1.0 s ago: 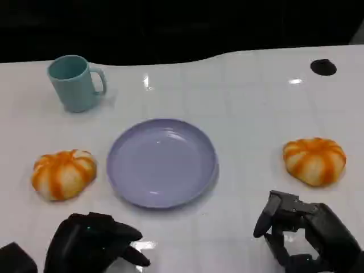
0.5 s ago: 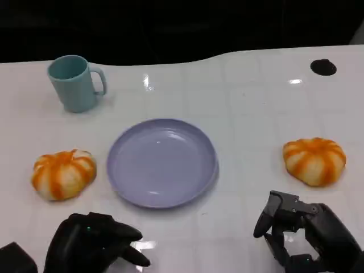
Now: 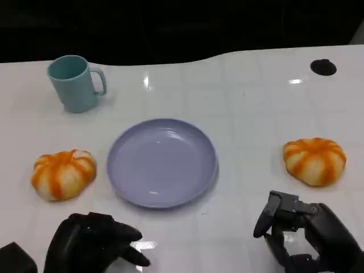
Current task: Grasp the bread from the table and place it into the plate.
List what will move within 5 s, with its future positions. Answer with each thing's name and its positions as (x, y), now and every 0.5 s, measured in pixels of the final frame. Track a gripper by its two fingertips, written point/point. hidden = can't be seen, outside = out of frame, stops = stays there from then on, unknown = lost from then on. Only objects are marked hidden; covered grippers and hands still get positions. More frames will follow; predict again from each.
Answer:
orange striped bread roll: (315, 162) (315, 162) (315, 162) (315, 162) (315, 162) (315, 162) (316, 162) (312, 165) (298, 161) (265, 152) (227, 143)
right gripper: (266, 234)/(255, 235) (271, 220)/(256, 203) (275, 205)/(257, 171) (300, 196)/(280, 142) (308, 197)/(287, 140) (308, 195)/(286, 144) (314, 194)/(296, 149) (309, 190)/(293, 160) (297, 187)/(282, 162) (267, 180)/(253, 156) (232, 170)/(220, 149)

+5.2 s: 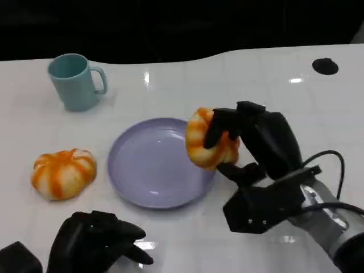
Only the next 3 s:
orange striped bread roll: (212, 139) (180, 155) (152, 175) (154, 176) stops
right gripper: (218, 167)/(207, 146) (190, 177)/(177, 150) (178, 172)/(158, 124) (200, 186)/(183, 133) (226, 198)/(212, 150) (264, 210)/(253, 198) (271, 223)/(263, 219)

